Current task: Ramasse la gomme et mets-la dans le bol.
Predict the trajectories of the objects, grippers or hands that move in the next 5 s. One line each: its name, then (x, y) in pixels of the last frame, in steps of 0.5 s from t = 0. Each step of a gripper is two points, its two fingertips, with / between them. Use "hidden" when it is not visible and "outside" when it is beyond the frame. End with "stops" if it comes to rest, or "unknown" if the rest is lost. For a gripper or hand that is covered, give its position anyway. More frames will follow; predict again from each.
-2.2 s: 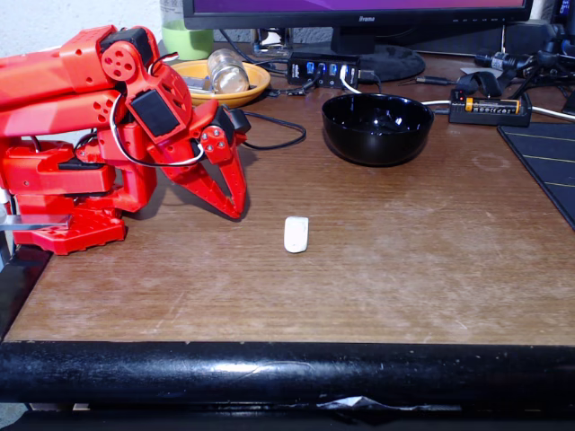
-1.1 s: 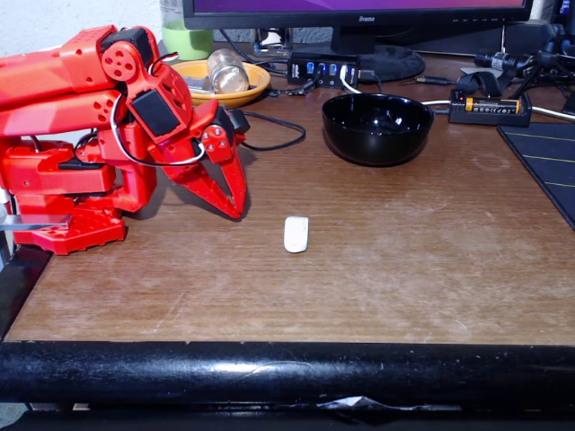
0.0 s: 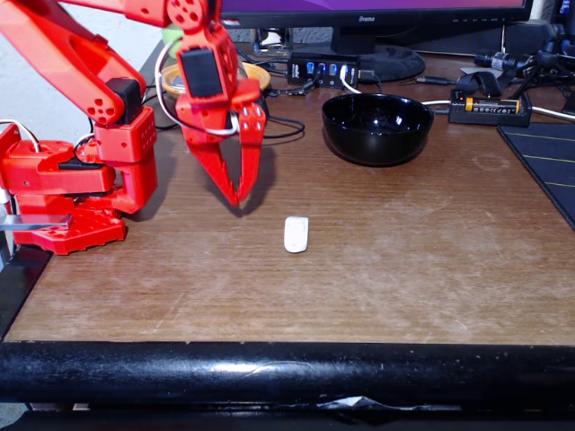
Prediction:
red robot gripper: (234, 204)/(241, 200) (256, 209)/(262, 205) (261, 205)/(313, 191) (252, 208)/(338, 192) (255, 210)/(341, 197) (262, 214)/(346, 203) (261, 225)/(341, 217) (254, 233)/(332, 230) (256, 238)/(327, 236) (263, 238)/(322, 238) (263, 237)/(312, 239)

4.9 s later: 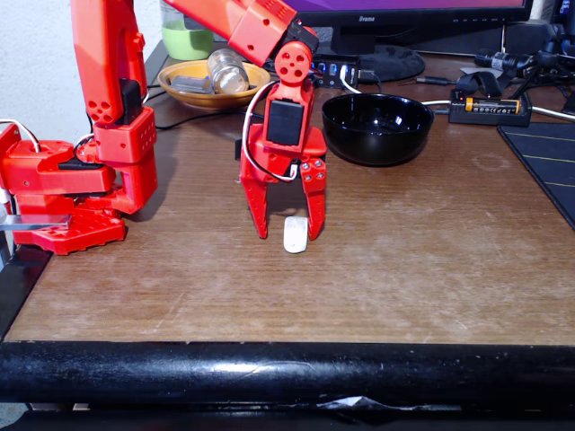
white eraser: (296, 234) (292, 234) (289, 234) (283, 221) (273, 188) (269, 119) (266, 59) (303, 40) (347, 48) (372, 71) (381, 84)
red robot gripper: (263, 237)/(313, 239) (261, 239)/(309, 240) (262, 241)/(305, 240) (262, 229)/(299, 226) (258, 198)/(289, 192) (257, 130)/(285, 121) (255, 73)/(281, 55) (294, 53)/(315, 33) (337, 60)/(360, 43) (362, 83)/(385, 67) (371, 96)/(393, 80)

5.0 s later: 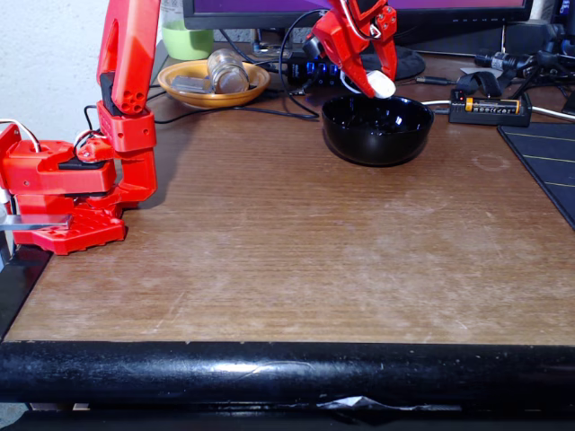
white eraser: (381, 84) (381, 132) hidden hidden hidden hidden hidden hidden hidden hidden hidden
red robot gripper: (371, 96)/(393, 80) (374, 97)/(404, 73) (366, 101)/(375, 93) (351, 115)/(356, 109) (334, 131)/(341, 125) (251, 184)/(257, 180) (236, 203)/(242, 199) (225, 218)/(231, 214) (230, 217)/(236, 214) (235, 216)/(241, 213) (235, 216)/(241, 213)

